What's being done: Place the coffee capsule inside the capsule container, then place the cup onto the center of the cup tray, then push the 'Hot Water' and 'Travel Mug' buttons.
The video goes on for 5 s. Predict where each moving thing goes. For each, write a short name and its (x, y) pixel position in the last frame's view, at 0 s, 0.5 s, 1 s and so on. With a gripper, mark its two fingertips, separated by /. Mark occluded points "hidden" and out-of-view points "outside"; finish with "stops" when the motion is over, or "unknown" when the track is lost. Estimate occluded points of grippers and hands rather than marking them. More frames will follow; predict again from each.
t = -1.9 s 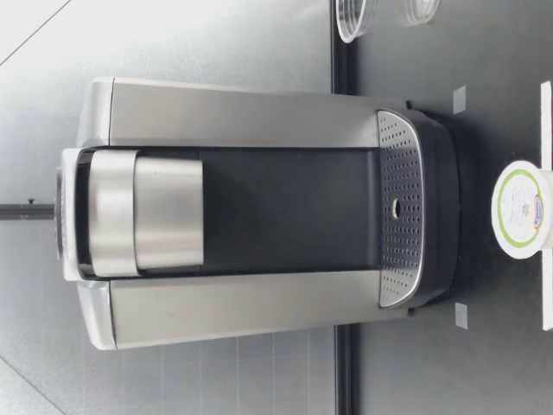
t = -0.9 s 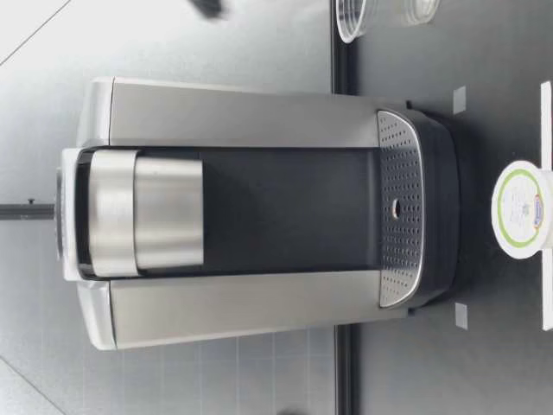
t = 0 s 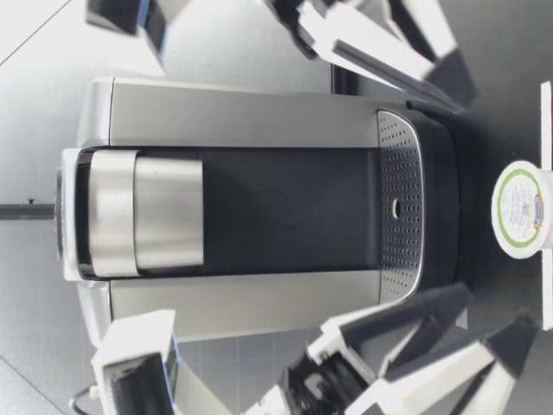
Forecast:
white coffee capsule: (529, 209) (529, 209) (529, 209) (529, 207) (529, 201) (529, 201) (526, 203) (461, 221) (396, 238) (357, 249) (356, 248)
silver coffee machine lid: (98, 214) (98, 214) (98, 214) (98, 214) (98, 214) (98, 214) (98, 214) (98, 214) (98, 214) (93, 214) (64, 214)
robot's left gripper: (446, 295)/(516, 333) (458, 263)/(538, 298) (465, 238)/(546, 264) (469, 208)/(551, 225) (467, 194)/(549, 207) (477, 193)/outside (488, 200)/(545, 209) (385, 244)/(421, 259) (313, 252)/(333, 265) stops
robot's right gripper: (443, 91)/(440, 93) (470, 114)/(466, 116) (478, 128)/(474, 129) (490, 137)/(485, 138) (495, 139)/(490, 140) (494, 140)/(490, 141) (476, 144)/(472, 145) (181, 145)/(182, 145) (112, 138)/(114, 137) (85, 153)/(87, 152) outside

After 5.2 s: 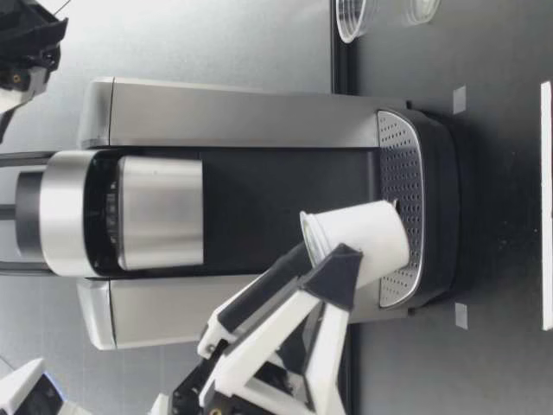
white coffee capsule: (355, 247) (265, 239) (72, 242) hidden (29, 232) (52, 220) (64, 218) (64, 216) (84, 214) (91, 214) (97, 214)
silver coffee machine lid: (52, 214) (28, 214) (22, 214) stops
robot's left gripper: (312, 252)/(334, 266) (241, 243)/(264, 264) (43, 246)/(76, 273) outside outside/(31, 259) (13, 217)/(61, 238) (33, 212)/(83, 236) (6, 209)/(78, 234) (9, 211)/(89, 241) outside/(67, 252) (71, 316)/(87, 354)
robot's right gripper: outside outside (3, 153)/(5, 151) outside outside outside outside outside outside outside/(1, 114) (7, 129)/(9, 126)

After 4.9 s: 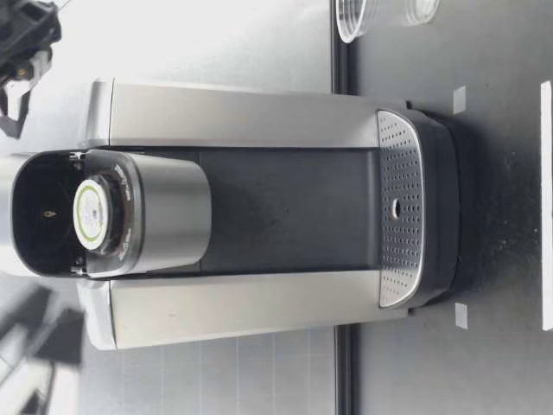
white coffee capsule: (97, 214) (97, 214) (98, 214) (111, 214) hidden hidden hidden hidden hidden hidden hidden
silver coffee machine lid: (22, 214) (23, 214) (25, 214) (56, 214) (79, 214) (94, 214) stops
robot's left gripper: (40, 300)/(71, 333) (155, 364)/outside (168, 398)/outside (169, 400)/outside (173, 398)/outside (184, 398)/outside (192, 401)/outside (201, 405)/outside (220, 410)/outside (222, 410)/outside (237, 407)/outside
robot's right gripper: (13, 124)/(15, 122) (14, 147)/(16, 145) (7, 166)/(10, 163) outside/(3, 158) (30, 149)/(33, 147) (43, 141)/(47, 140) (194, 6)/(198, 5) outside outside outside outside

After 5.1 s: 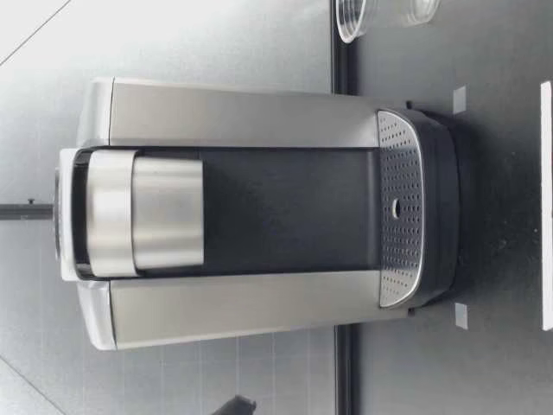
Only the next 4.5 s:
clear plastic cup: (386, 4) (384, 1) (355, 10) (335, 91) (331, 161) (341, 183) (347, 189) (354, 186) stops
robot's left gripper: (239, 406)/outside (240, 406)/outside (246, 409)/outside (248, 410)/outside (259, 413)/outside outside outside outside outside (172, 386)/outside
robot's right gripper: outside outside outside (293, 38)/(297, 35) (303, 116)/(306, 112) (313, 124)/(316, 121) (302, 149)/(324, 124) (291, 152)/(324, 116) (272, 99)/(305, 64) (142, 59)/(167, 58)

